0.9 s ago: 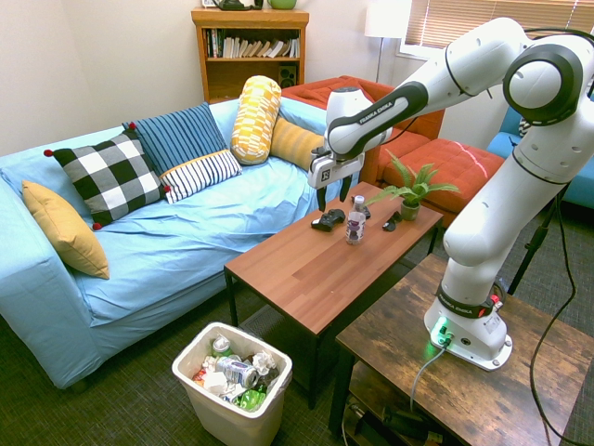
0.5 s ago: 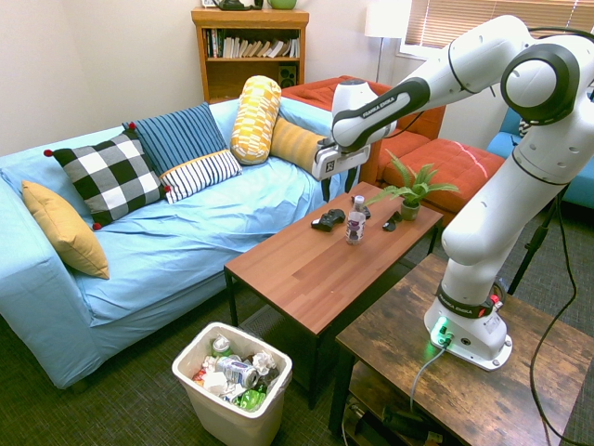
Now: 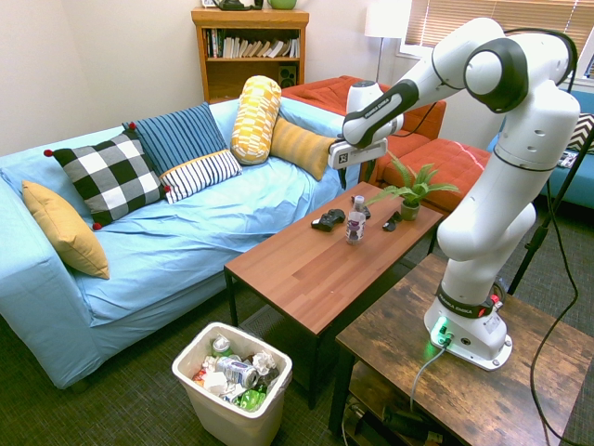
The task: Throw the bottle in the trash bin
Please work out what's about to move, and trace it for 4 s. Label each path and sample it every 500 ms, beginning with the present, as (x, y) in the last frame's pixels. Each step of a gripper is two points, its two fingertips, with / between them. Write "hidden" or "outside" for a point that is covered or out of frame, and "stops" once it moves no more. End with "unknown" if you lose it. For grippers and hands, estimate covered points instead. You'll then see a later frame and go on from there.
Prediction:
clear plastic water bottle: (356, 221) (356, 221) (356, 221) (358, 221) (360, 221) (337, 195) (282, 210) (243, 264) (222, 328)
robot gripper: (344, 189)/(366, 182) (349, 199)/(370, 193) (347, 208)/(368, 202) (351, 208)/(366, 203) (354, 207)/(365, 204) (333, 182)/(342, 178) (276, 199)/(286, 193) (234, 257)/(245, 249) (210, 326)/(221, 317)

